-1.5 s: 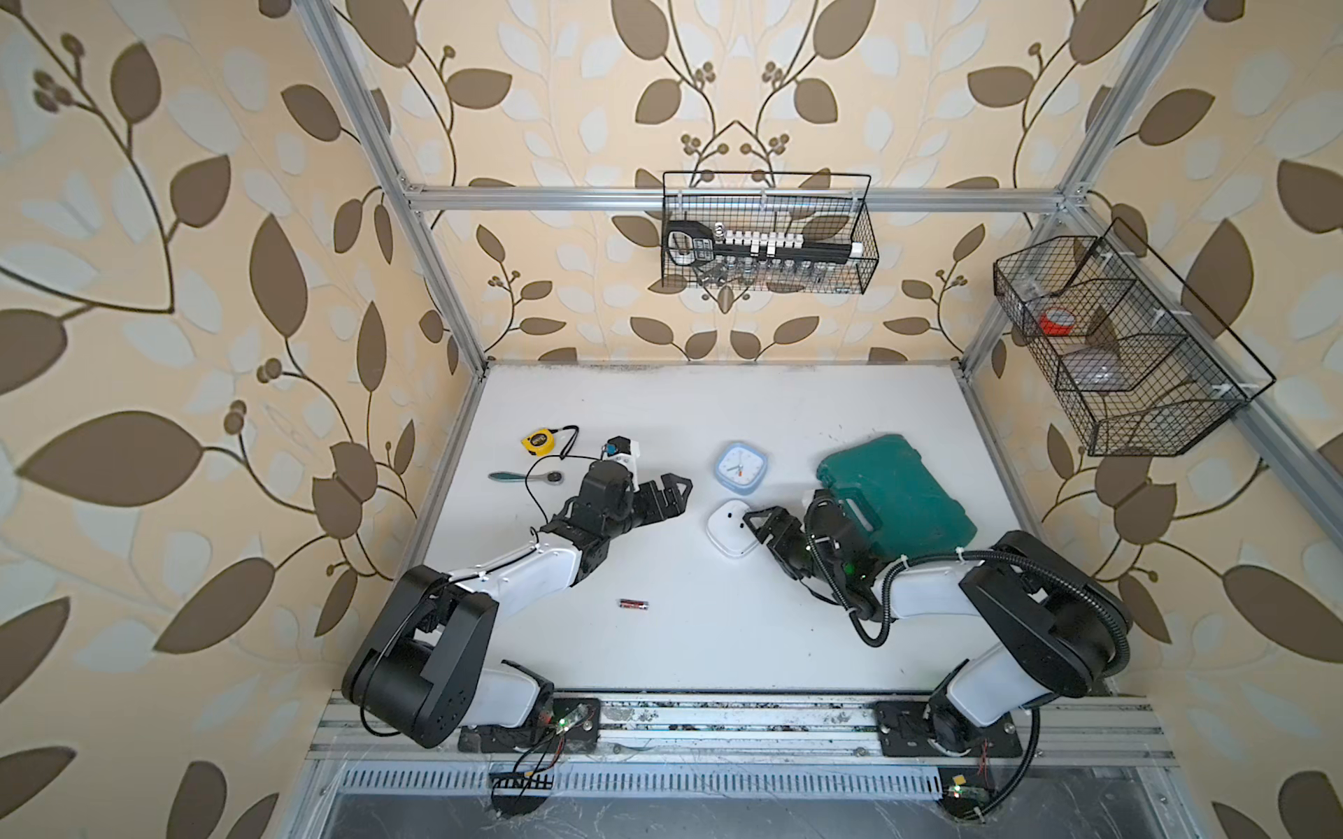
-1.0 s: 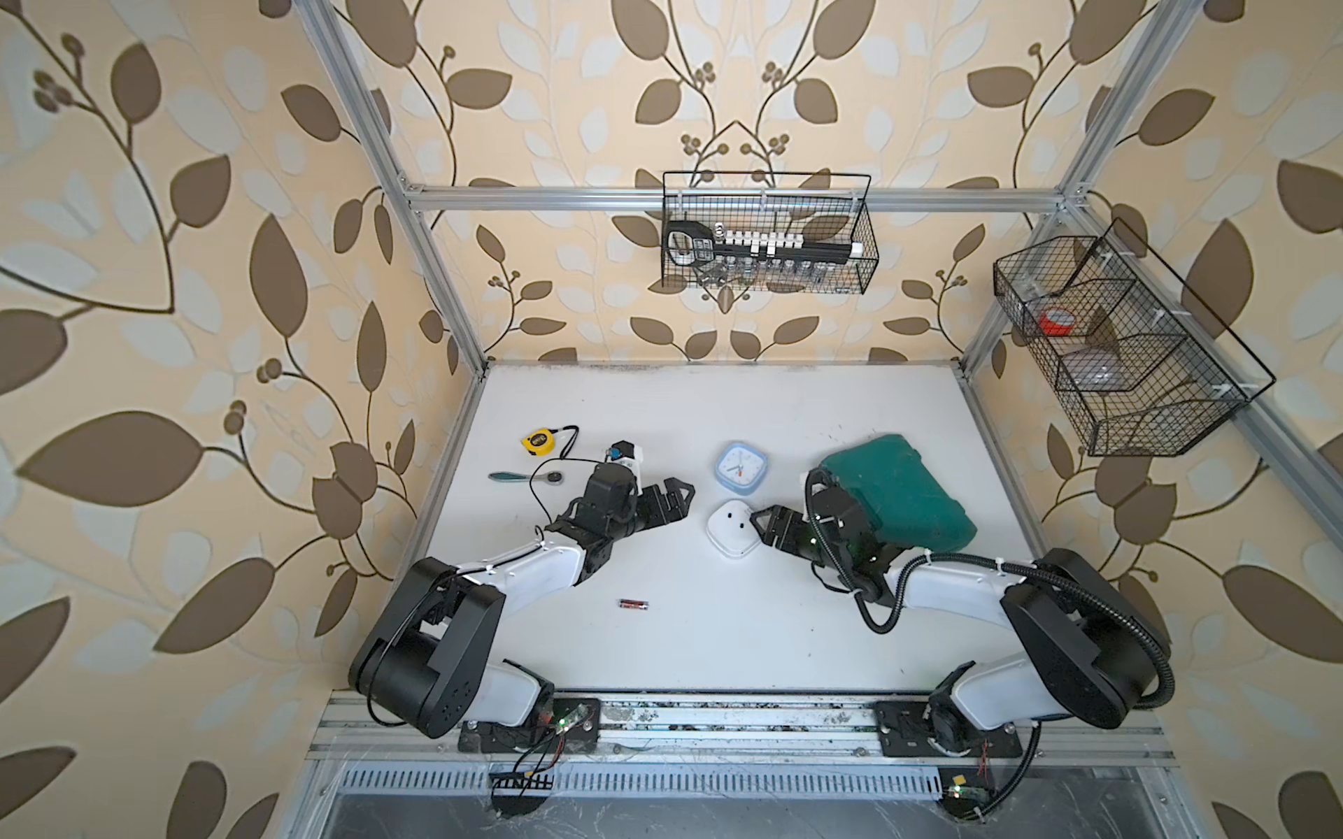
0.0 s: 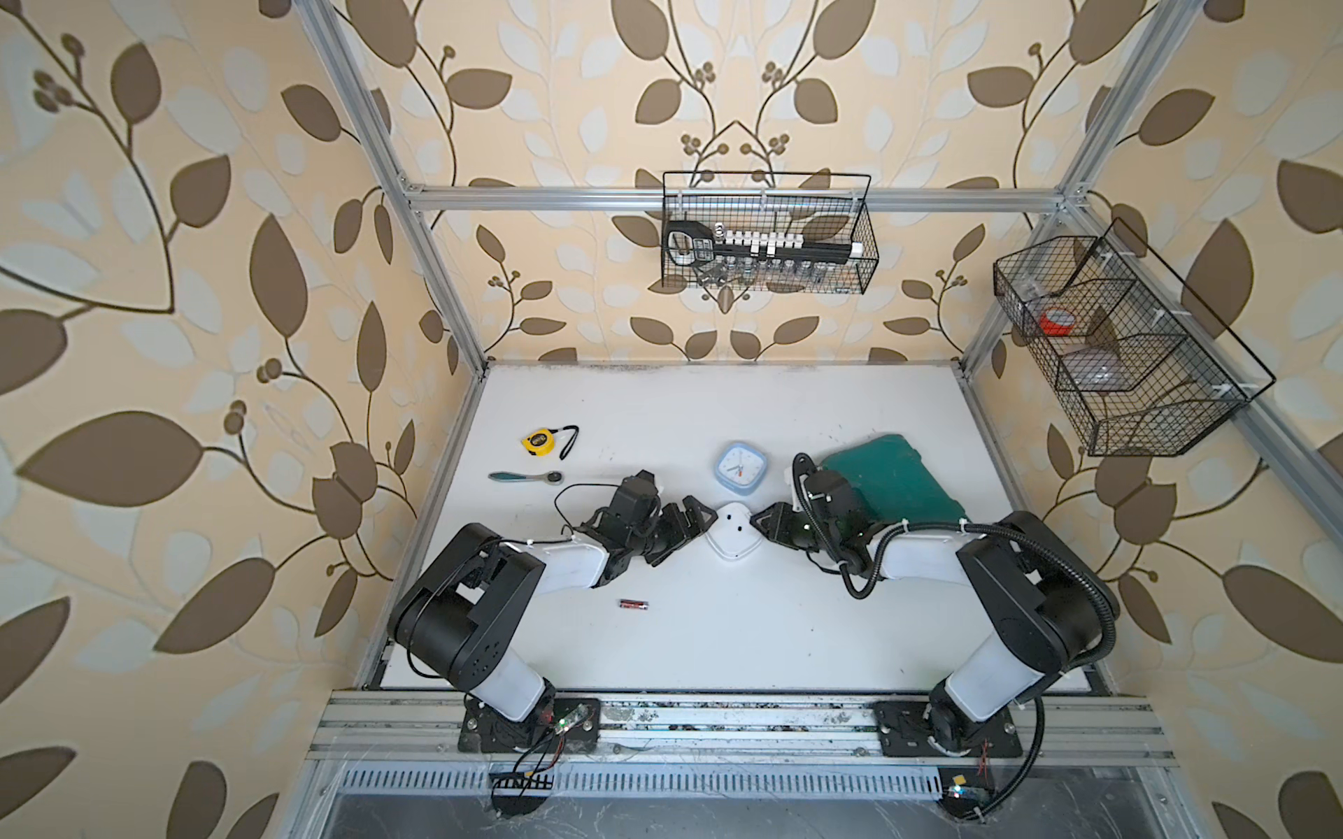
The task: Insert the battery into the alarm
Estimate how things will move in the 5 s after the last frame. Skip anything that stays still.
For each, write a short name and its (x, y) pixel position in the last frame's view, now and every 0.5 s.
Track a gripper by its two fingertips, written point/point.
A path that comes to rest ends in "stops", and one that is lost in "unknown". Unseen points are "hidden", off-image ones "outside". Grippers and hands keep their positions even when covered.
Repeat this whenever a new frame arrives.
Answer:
robot's left gripper: (682, 540)/(715, 516) (689, 540)/(722, 515) (707, 538)/(729, 521) stops

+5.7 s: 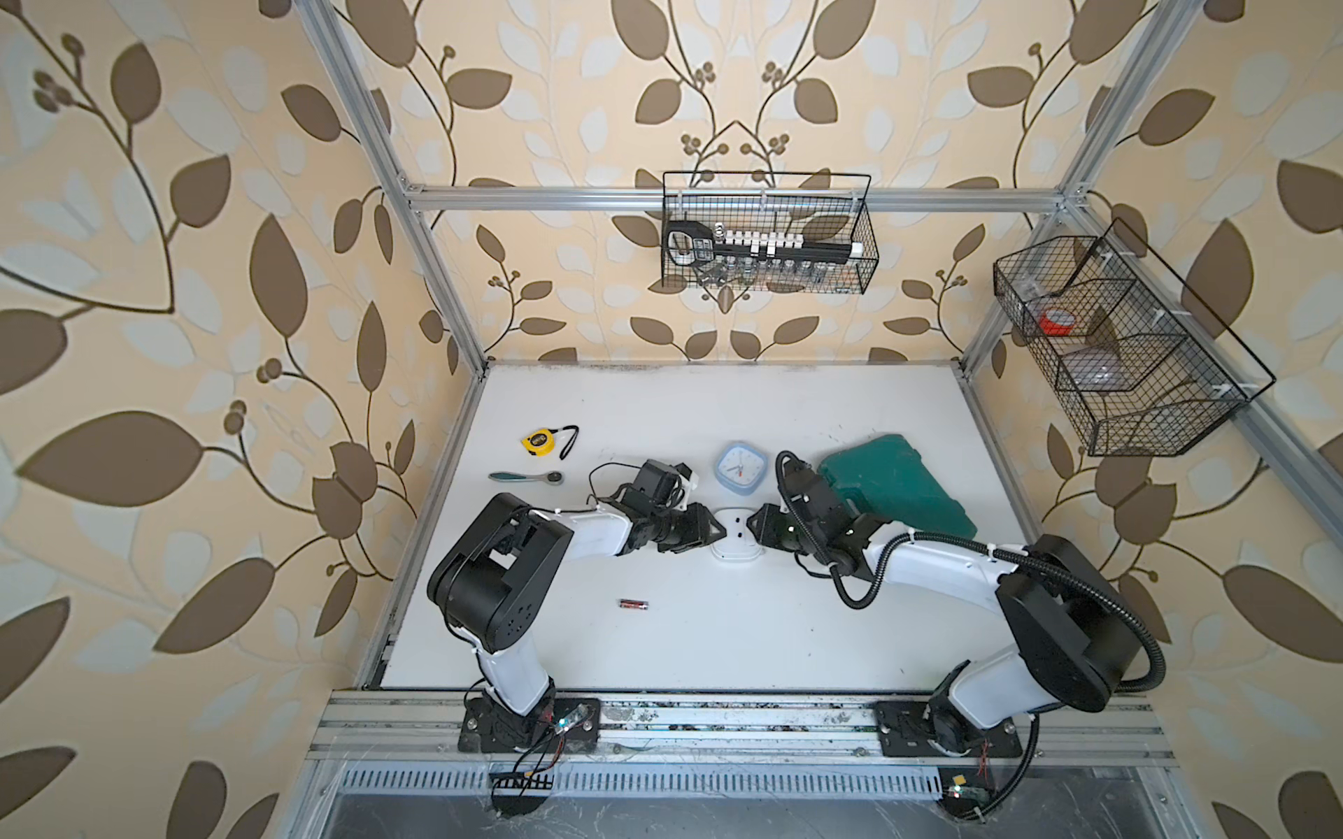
white battery cover: (749, 533) (749, 533) (749, 533) (749, 533) (751, 530) (774, 519) (793, 525) stops
robot's left gripper: (711, 539)/(726, 535) (711, 539)/(726, 535) (711, 539)/(726, 535) (711, 539)/(726, 535) (711, 539)/(726, 535) (711, 539)/(726, 535) (711, 539)/(725, 535) (705, 540)/(726, 534) (666, 524)/(698, 513) (618, 533)/(656, 509) (606, 535)/(642, 508)
robot's right gripper: (748, 522)/(759, 525) (749, 523)/(759, 526) (750, 528)/(757, 530) (753, 528)/(756, 529) (755, 526)/(757, 526) (777, 513)/(778, 514) (802, 526)/(803, 527) (794, 517)/(818, 527) (757, 519)/(797, 511) (667, 612)/(687, 564) (643, 622)/(650, 590)

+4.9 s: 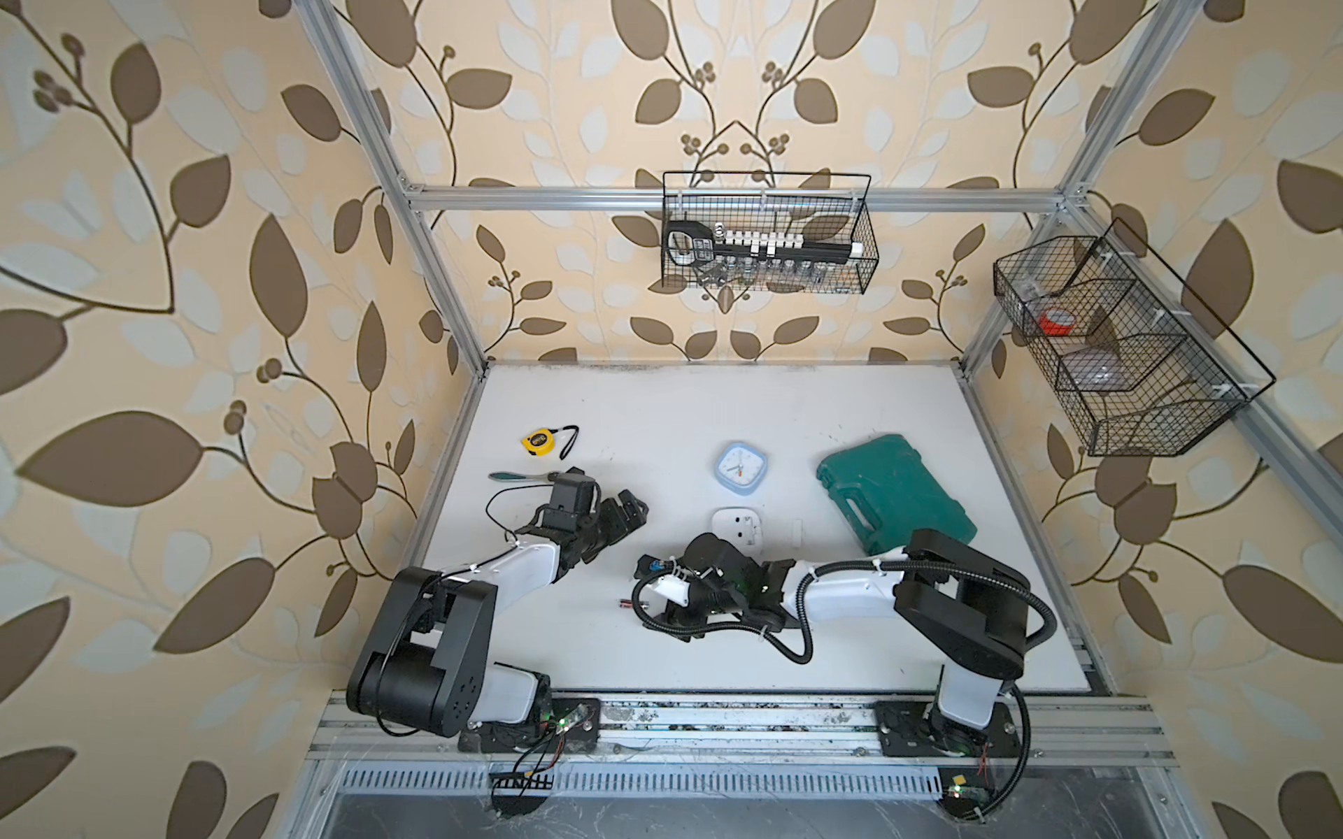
red and black battery: (634, 604) (635, 603) (639, 599) (676, 557) (706, 532) (712, 530) (711, 531) (711, 524) (722, 488) (737, 464) (751, 439)
robot's left gripper: (607, 535)/(644, 508) (605, 534)/(641, 506) (607, 532)/(642, 504) (618, 528)/(651, 503) (665, 527)/(688, 506) (694, 532)/(704, 521) (700, 526)/(704, 521) (702, 524)/(705, 520) (715, 478)/(717, 474) (713, 446)/(714, 441) (741, 432)/(741, 427)
robot's right gripper: (646, 625)/(655, 587) (641, 618)/(645, 600) (643, 608)/(644, 603) (685, 564)/(687, 560) (714, 538)/(716, 535) (715, 537)/(717, 534) (714, 539)/(715, 536) (711, 538)/(723, 521) (740, 473)/(758, 467) (772, 442)/(780, 451) (770, 437)/(773, 449)

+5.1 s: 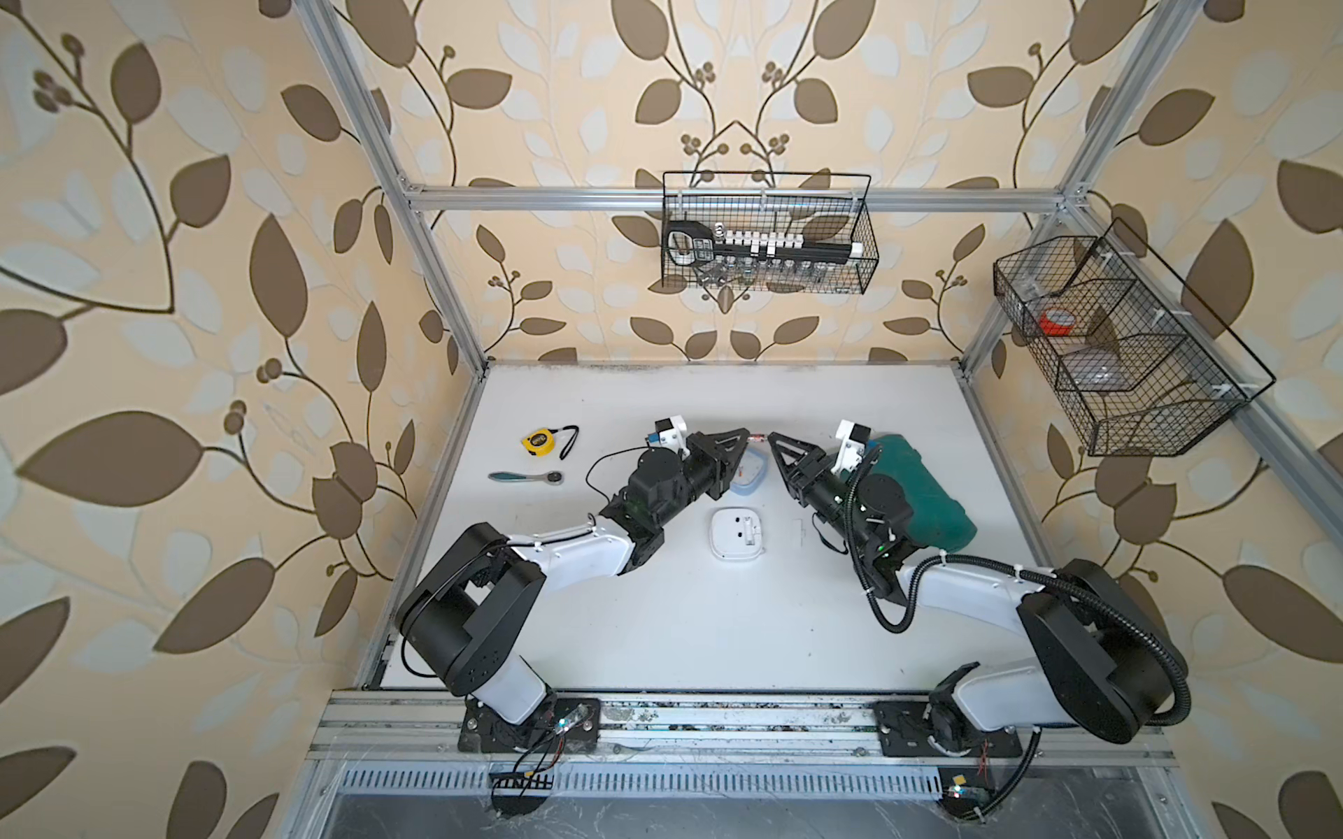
red and black battery: (753, 436) (760, 440) (765, 440) (768, 443) (791, 462) (785, 487) (753, 505) (749, 516) stops
robot's left gripper: (744, 435)/(744, 430) (755, 438)/(755, 432) (760, 441)/(760, 435) (756, 453)/(757, 424) (724, 470)/(747, 440) (682, 506)/(729, 501) (684, 541)/(724, 534) (700, 541)/(727, 533) stops
robot's right gripper: (771, 436)/(774, 447) (772, 435)/(773, 443) (776, 434)/(775, 438) (776, 436)/(777, 439) (802, 446)/(804, 448) (787, 477)/(791, 477) (753, 495)/(756, 494) (749, 508)/(752, 507) (747, 514)/(751, 513) (744, 513)/(751, 511) (744, 503)/(752, 501)

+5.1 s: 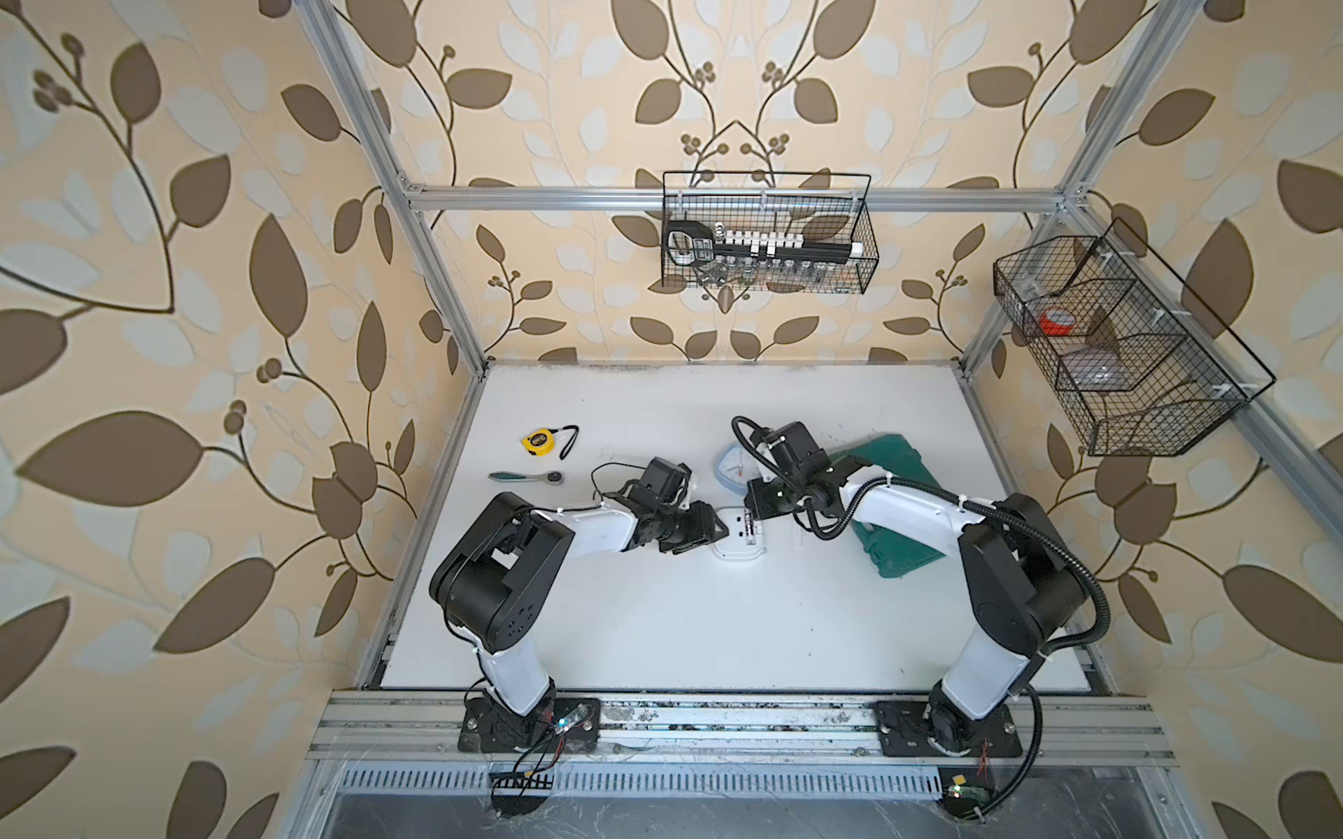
robot's right gripper: (745, 503)/(750, 502) (746, 509)/(747, 509) (746, 515)/(748, 515) (747, 511)/(752, 510) (752, 520)/(753, 520) (753, 517)/(755, 517) (751, 517)/(753, 517) (748, 524)/(750, 524) (772, 511)/(780, 512) (804, 525)/(811, 528) (803, 532)/(807, 534)

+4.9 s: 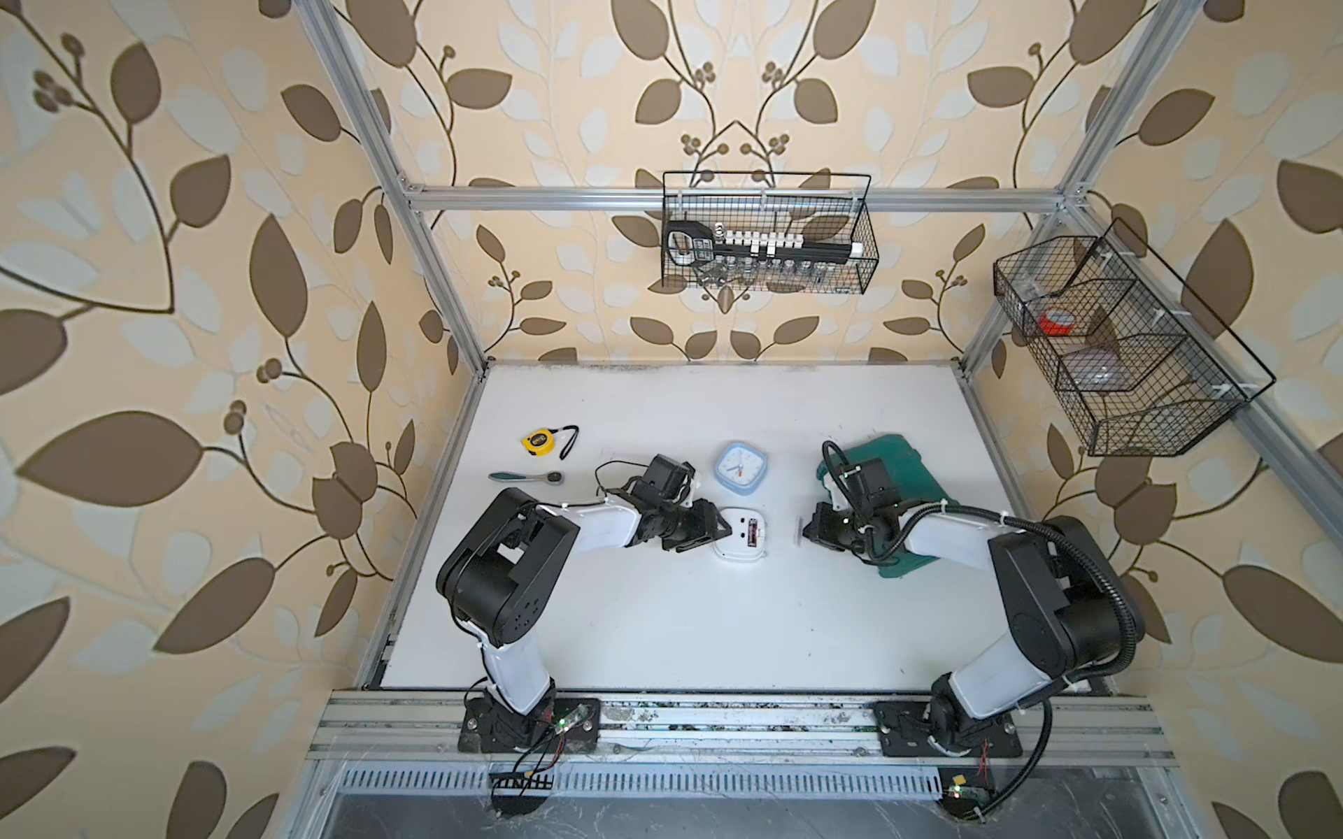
white battery cover: (797, 531) (795, 531) (789, 531) (787, 531) (785, 530) (777, 526) (765, 529) (758, 529) stops
robot's right gripper: (804, 532)/(807, 534) (799, 524)/(807, 527) (792, 528)/(798, 531) (791, 530)/(793, 531) (792, 530)/(793, 530) (788, 521)/(789, 522) (771, 525)/(772, 525) (764, 526)/(766, 526) stops

